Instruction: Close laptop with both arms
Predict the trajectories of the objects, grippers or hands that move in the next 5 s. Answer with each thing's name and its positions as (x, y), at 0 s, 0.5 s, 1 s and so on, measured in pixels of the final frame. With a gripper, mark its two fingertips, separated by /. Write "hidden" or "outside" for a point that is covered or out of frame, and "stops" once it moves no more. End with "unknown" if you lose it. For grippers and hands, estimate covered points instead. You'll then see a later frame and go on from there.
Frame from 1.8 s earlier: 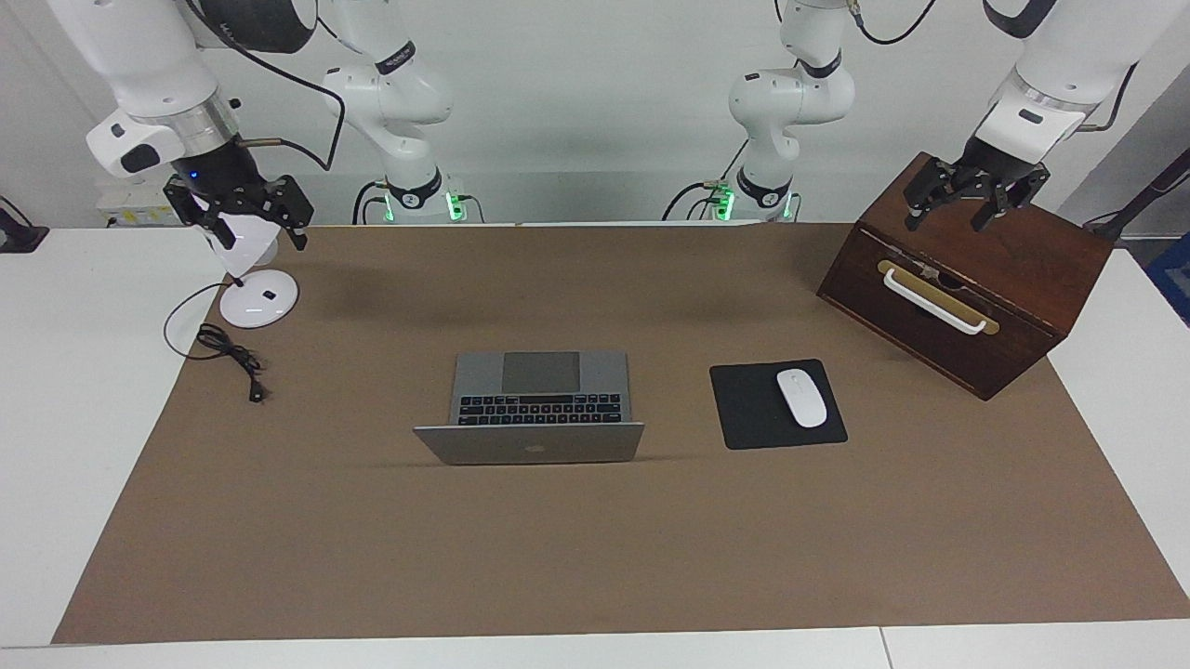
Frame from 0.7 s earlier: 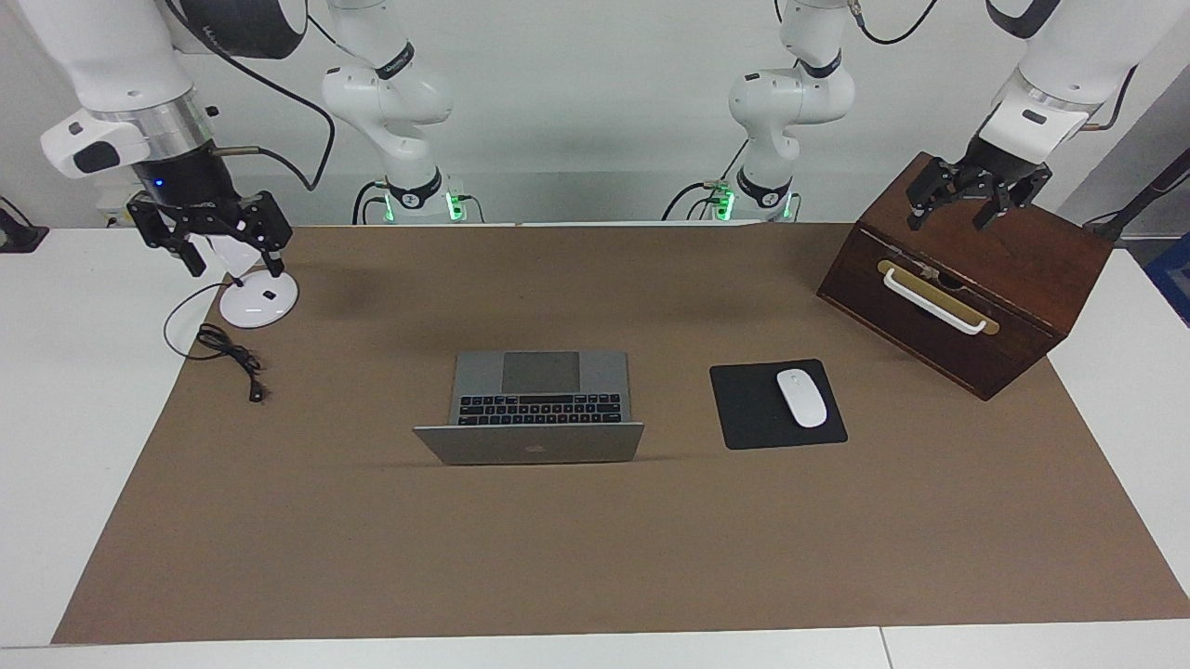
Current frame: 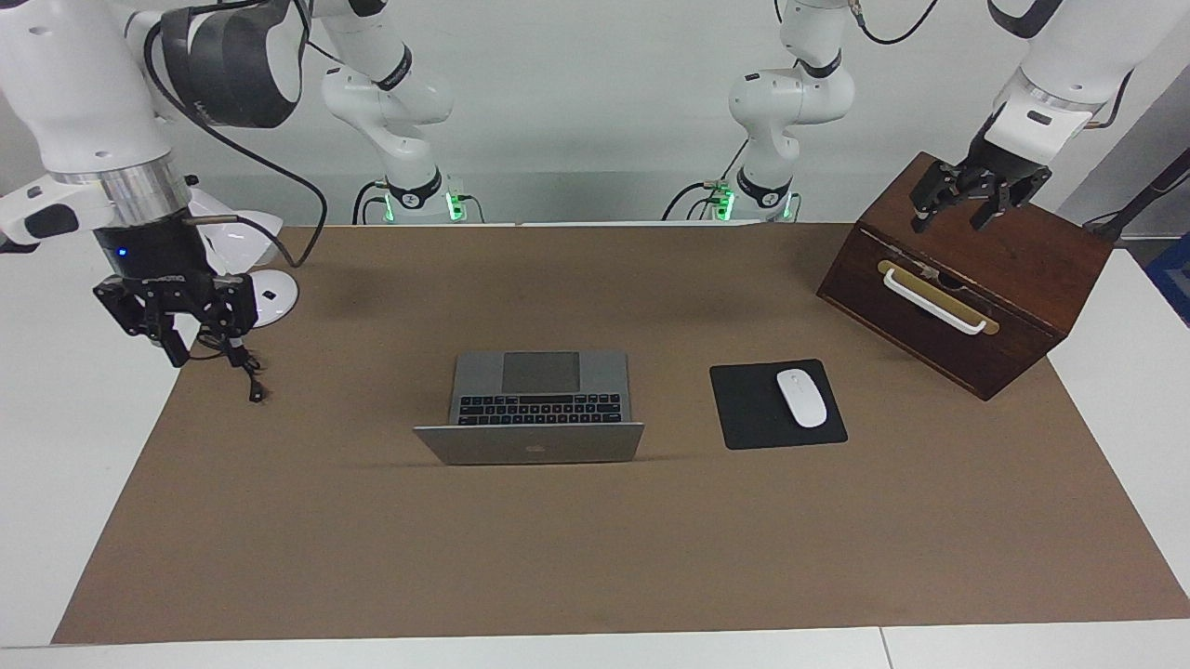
robot's left gripper: (921, 227)/(976, 224) (948, 235)/(953, 234) (910, 273)/(911, 273) (770, 299)/(770, 299) (701, 297)/(701, 298) (648, 328)/(649, 328) (629, 343)/(629, 343) (621, 355)/(622, 355) (615, 359)/(616, 360) stops
robot's right gripper: (182, 363)/(238, 363) (219, 418)/(220, 418) (289, 479)/(289, 479) (378, 506)/(379, 506) (459, 485)/(460, 485) (516, 470)/(517, 470) (542, 455)/(542, 455) (530, 461)/(531, 461) (524, 455)/(524, 455) (528, 447)/(528, 447) (537, 428)/(538, 428)

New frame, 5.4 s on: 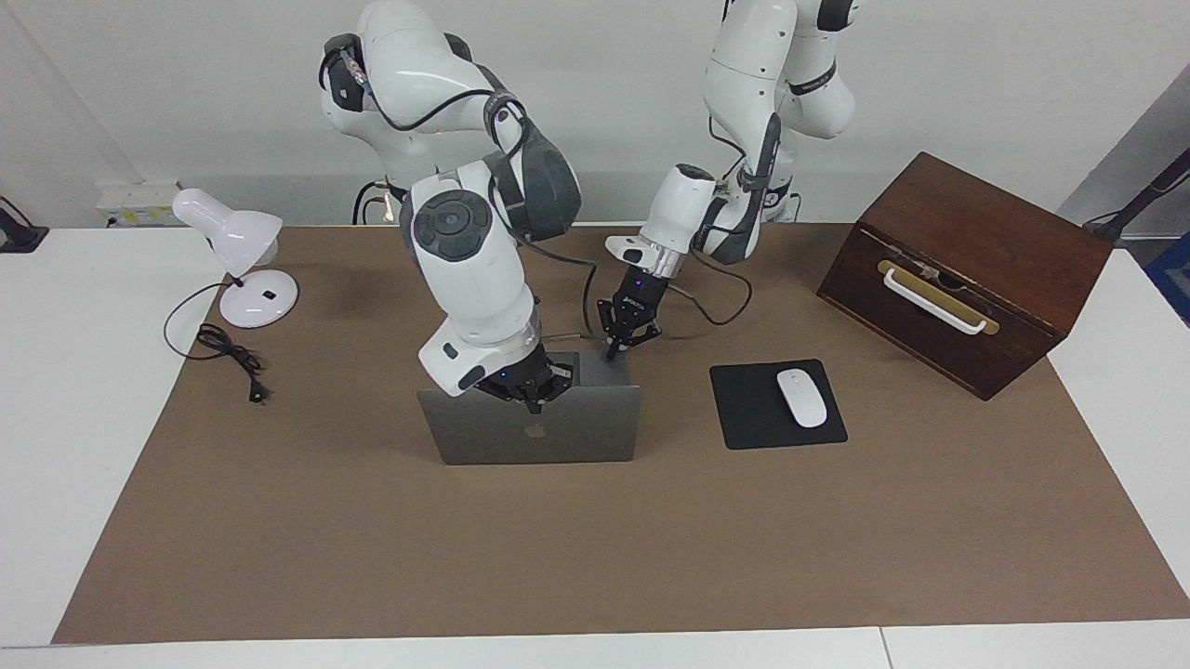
robot's right gripper: (535, 409)/(536, 409) (534, 391)/(535, 391) (528, 384)/(528, 384) (533, 388)/(533, 389) (538, 397)/(539, 397) (540, 401)/(541, 401) (540, 403)/(540, 403) (540, 403)/(541, 403) (537, 401)/(538, 401) (490, 382)/(490, 382) (389, 361)/(389, 361)

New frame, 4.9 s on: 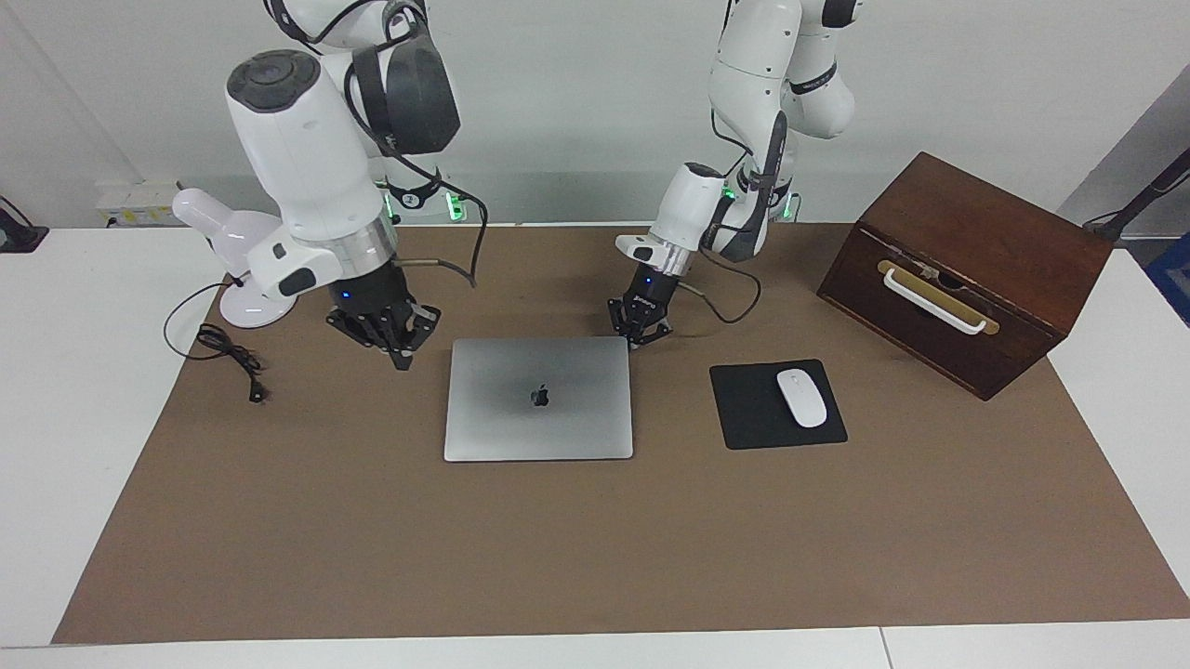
robot's left gripper: (621, 360)/(622, 360) (636, 359)/(637, 359) (665, 343)/(665, 344) (707, 339)/(708, 339) (796, 320)/(796, 320) (863, 289)/(890, 294) (893, 266)/(955, 266) (948, 225)/(1009, 221) (932, 235)/(989, 228) (927, 238)/(983, 230) (916, 233)/(971, 225)
robot's right gripper: (404, 365)/(405, 365) (317, 319)/(344, 321) (234, 266)/(307, 269) (194, 244)/(272, 240) (191, 244)/(270, 240) (187, 236)/(266, 232) (196, 233)/(273, 233) (202, 232)/(278, 233) (204, 231)/(280, 231) (219, 216)/(291, 216) (223, 212)/(295, 212)

